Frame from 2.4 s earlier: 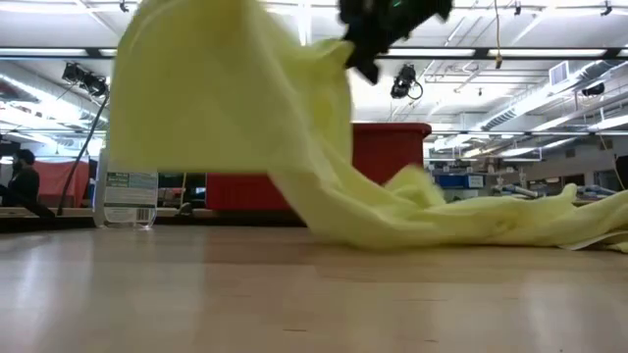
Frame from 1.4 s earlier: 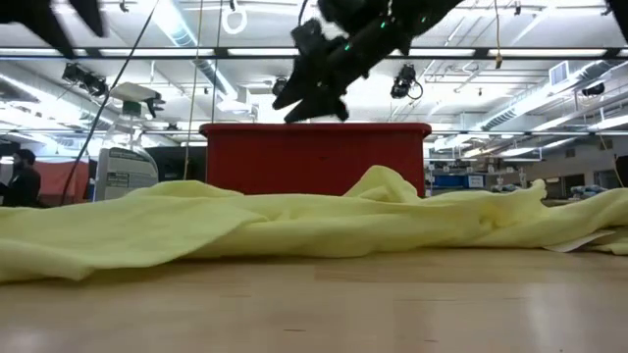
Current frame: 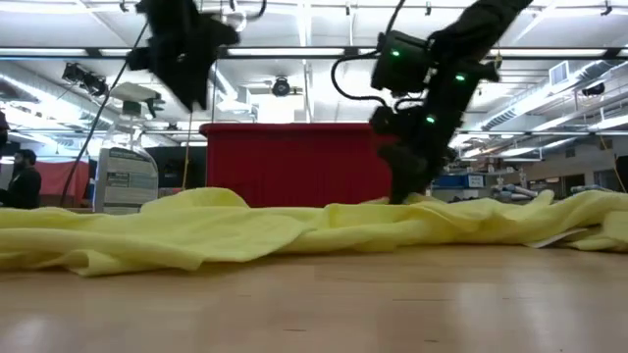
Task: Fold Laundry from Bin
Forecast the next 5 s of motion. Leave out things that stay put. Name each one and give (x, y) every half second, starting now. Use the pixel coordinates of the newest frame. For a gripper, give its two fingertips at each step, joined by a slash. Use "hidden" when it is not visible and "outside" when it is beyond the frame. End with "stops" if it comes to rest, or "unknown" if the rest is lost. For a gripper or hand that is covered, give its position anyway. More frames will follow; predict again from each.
yellow shirt: (299, 229) (299, 230) (299, 230) (299, 230) (299, 230) (340, 220) (374, 211) (363, 225) (339, 250) (314, 275) (314, 275)
robot's left gripper: (197, 110)/(209, 108) (228, 172)/(238, 162) (162, 235)/(175, 229) (164, 170)/(163, 152) (82, 299)/(62, 292) (75, 175)/(74, 174) (90, 219)/(45, 213) (66, 264)/(61, 265) outside (36, 26)/outside (242, 218)/(244, 212)
robot's right gripper: (390, 205)/(401, 202) (375, 168)/(386, 179) (467, 220)/(460, 227) (480, 233)/(462, 227) (492, 237)/(491, 237) (537, 174)/(537, 174) (553, 101)/(553, 102) outside outside outside (463, 179)/(474, 191)

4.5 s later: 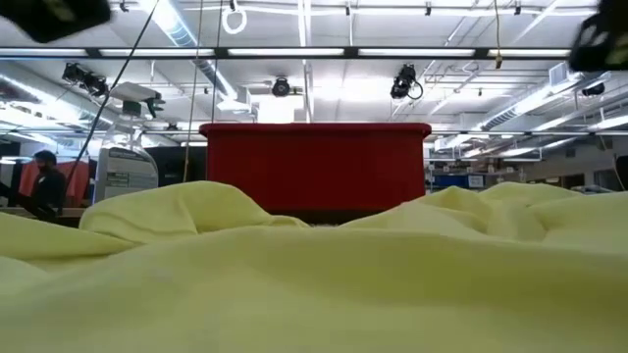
yellow shirt: (314, 275) (314, 275) (317, 255) (319, 243) (319, 243) (316, 242) (304, 239) (304, 237) (304, 237) (304, 239) (312, 249)
robot's left gripper: (36, 26)/outside (242, 218)/(244, 212) (147, 203)/(148, 206) (183, 178)/(191, 177) (212, 165)/(219, 159) (233, 170)/(238, 165) (237, 168)/(242, 164) (243, 171)/(243, 166) (220, 195)/(218, 187) (189, 220)/(183, 215) (80, 250)/(63, 244)
robot's right gripper: outside (463, 179)/(474, 191) (424, 213)/(437, 213) (428, 186)/(434, 190) (584, 200)/(578, 207) (590, 201)/(590, 201) (529, 193)/(531, 193) (549, 165)/(555, 174) (508, 168)/(508, 174) (578, 215)/(581, 220) outside

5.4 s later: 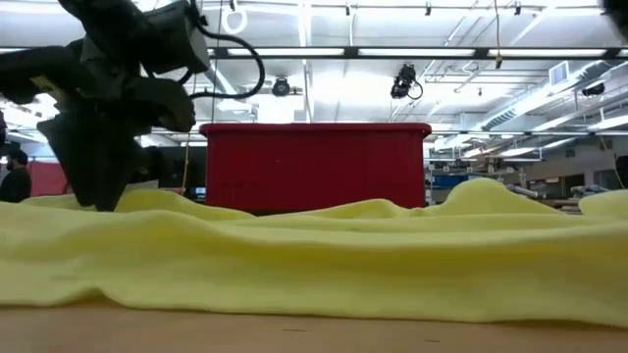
yellow shirt: (319, 258) (319, 258) (304, 254) (289, 251) (289, 250) (289, 250) (291, 249) (294, 248) (296, 248) (300, 252) (304, 255)
robot's left gripper: (105, 214)/(89, 206) (170, 211)/(163, 205) (160, 239)/(159, 233) (110, 241)/(110, 241) (238, 188)/(241, 181) (339, 202)/(341, 197) (336, 244)/(337, 243) (310, 239)/(311, 239) (303, 240)/(304, 239) (299, 230)/(299, 230) (280, 165)/(280, 165)
robot's right gripper: outside (565, 187)/(573, 184) (519, 245)/(524, 244) (509, 228)/(514, 227) (493, 195)/(498, 198) (524, 213)/(525, 213) (578, 228)/(578, 228) (624, 269)/(624, 269) outside outside outside

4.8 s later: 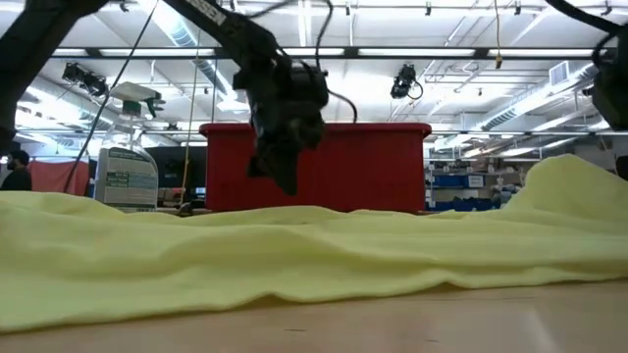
robot's left gripper: (291, 192)/(291, 192) (229, 188)/(229, 188) (84, 263)/(84, 263) (52, 237)/(52, 237) (159, 230)/(159, 230) (104, 241)/(104, 241) (120, 174)/(125, 171) (78, 204)/(107, 202) (111, 206)/(111, 206) (141, 191)/(142, 191) (141, 193)/(158, 194)
robot's right gripper: outside outside outside outside (455, 229)/(455, 229) (493, 216)/(493, 216) (455, 188)/(455, 188) (427, 193)/(431, 194) (441, 224)/(444, 224) (461, 210)/(461, 210) (441, 202)/(442, 202)

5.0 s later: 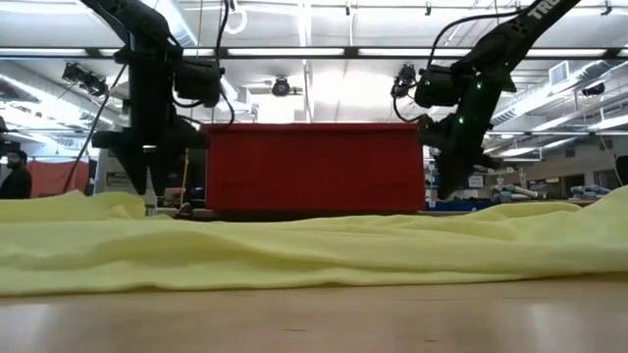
robot's left gripper: (141, 193)/(158, 194) (146, 195)/(167, 193) (103, 213)/(122, 216) (27, 202)/(39, 204) (81, 145)/(95, 133) outside outside outside outside outside outside
robot's right gripper: (441, 202)/(442, 202) (471, 238)/(471, 238) (458, 220)/(458, 220) (488, 216)/(488, 216) (441, 156)/(442, 160) (511, 164)/(512, 168) (519, 152)/(521, 156) (571, 133)/(574, 139) outside outside outside

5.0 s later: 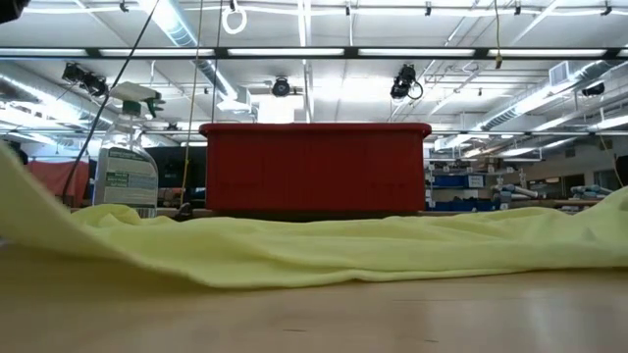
yellow shirt: (304, 243) (309, 157) (314, 284) (314, 284) (314, 284) (314, 284) (314, 283) (314, 283) (309, 275) (310, 273) (314, 265)
robot's left gripper: outside outside outside outside outside (79, 195)/(81, 178) (66, 248)/(79, 239) (118, 238)/(130, 232) (143, 220)/(157, 208) (52, 252)/(63, 247) (26, 215)/(41, 212)
robot's right gripper: outside outside outside outside outside (531, 228)/(532, 229) (490, 242)/(496, 245) (485, 237)/(496, 239) (494, 212)/(505, 222) (511, 238)/(518, 247) (437, 212)/(443, 224)

